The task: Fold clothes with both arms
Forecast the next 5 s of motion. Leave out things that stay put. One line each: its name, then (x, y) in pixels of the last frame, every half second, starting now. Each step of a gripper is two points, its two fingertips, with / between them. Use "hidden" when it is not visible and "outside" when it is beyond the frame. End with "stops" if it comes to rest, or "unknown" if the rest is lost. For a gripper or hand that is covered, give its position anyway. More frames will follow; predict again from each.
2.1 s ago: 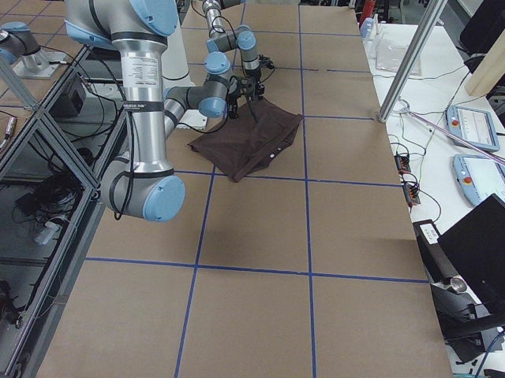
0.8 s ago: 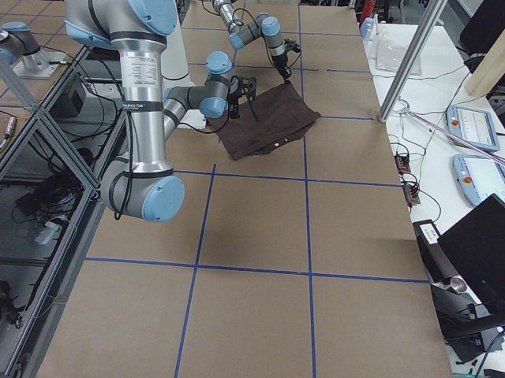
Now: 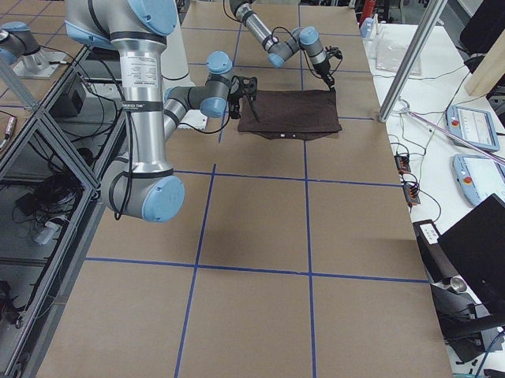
robot's left gripper: (333, 90)/(333, 90) (331, 78)/(335, 85) (309, 62)/(313, 69) (292, 48)/(296, 55) (290, 47)/(293, 54) (288, 49)/(292, 56) stops
robot's right gripper: (241, 98)/(239, 117) (244, 103)/(241, 121) (251, 104)/(249, 120) (251, 111)/(249, 124) (247, 119)/(245, 130) (246, 123)/(245, 135) (246, 125)/(245, 137) (245, 127)/(244, 138) (246, 132)/(245, 142) (247, 139)/(247, 149) (267, 123)/(267, 134)

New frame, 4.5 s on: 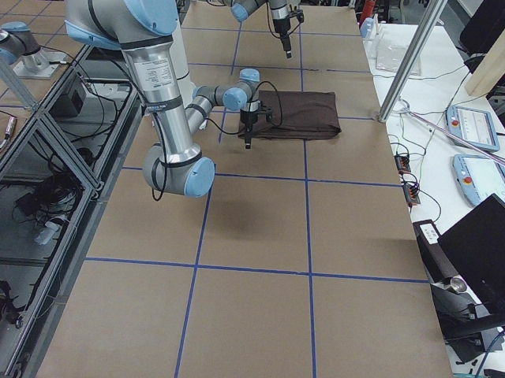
robot's left gripper: (286, 51)/(289, 58) (286, 51)/(289, 58) (286, 51)/(289, 58) (286, 51)/(289, 58) (286, 51)/(289, 58) (285, 53)/(288, 60) (282, 55)/(284, 62) (249, 78)/(256, 84) (240, 84)/(248, 91) (242, 89)/(249, 96) (242, 91)/(248, 97)
robot's right gripper: (248, 139)/(247, 149) (268, 122)/(268, 133) (279, 120)/(280, 130) (277, 126)/(278, 135) (277, 129)/(278, 139) (277, 139)/(278, 148) (288, 134)/(290, 145) (285, 109)/(287, 122) (283, 101)/(284, 115) stops

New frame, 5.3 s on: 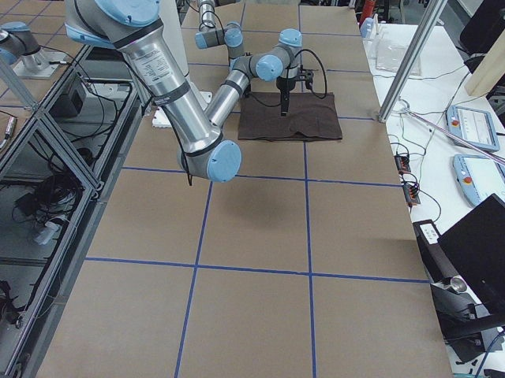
robot's left gripper: (242, 92)/(247, 97) (243, 95)/(245, 96) (244, 93)/(245, 93) (249, 89)/(249, 89) (251, 88)/(251, 88) stops
robot's right gripper: (283, 101)/(283, 115) (282, 103)/(283, 116) (280, 102)/(280, 116) (266, 107)/(260, 121) (253, 116)/(241, 126) (249, 121)/(235, 129) (250, 122)/(235, 129) (251, 121)/(236, 128) (249, 122)/(236, 129) (248, 123)/(238, 128) (245, 123)/(244, 123)

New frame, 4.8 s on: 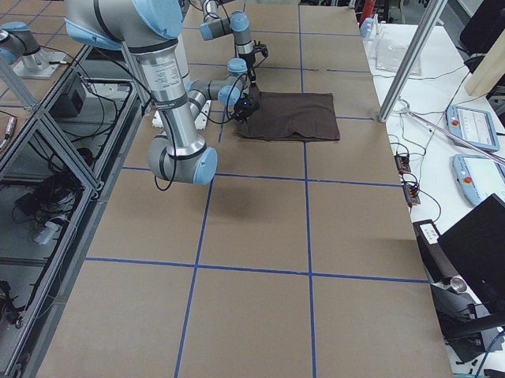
dark brown shirt: (287, 116) (287, 115) (286, 115) (269, 113) (274, 113) (279, 113) (284, 114) (286, 115) stops
robot's left gripper: (254, 87)/(254, 87) (254, 86)/(254, 87) (249, 82)/(249, 83) (232, 77)/(232, 77) (232, 76)/(232, 76) (257, 73)/(257, 73) (273, 78)/(273, 78) (298, 81)/(298, 81) (321, 71)/(327, 76) (322, 56)/(327, 61) (312, 14)/(313, 22)
robot's right gripper: (246, 123)/(242, 125) (245, 121)/(245, 121) (243, 115)/(242, 115) (231, 108)/(230, 108) (242, 107)/(242, 108) (267, 106)/(267, 106) (280, 112)/(280, 113) (300, 115)/(297, 117) (330, 115)/(322, 125) (348, 117)/(340, 131) (352, 152)/(353, 171)

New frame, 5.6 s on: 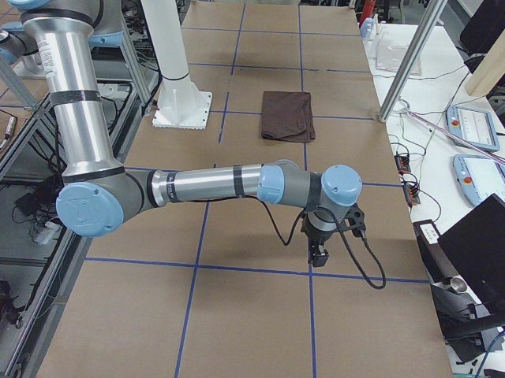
robot's right gripper: (307, 230)/(314, 259) (288, 237)/(295, 266) (278, 244)/(283, 274) (275, 247)/(279, 277) (271, 251)/(274, 281) (269, 253)/(271, 283) (274, 250)/(277, 280) (279, 249)/(281, 279) stops

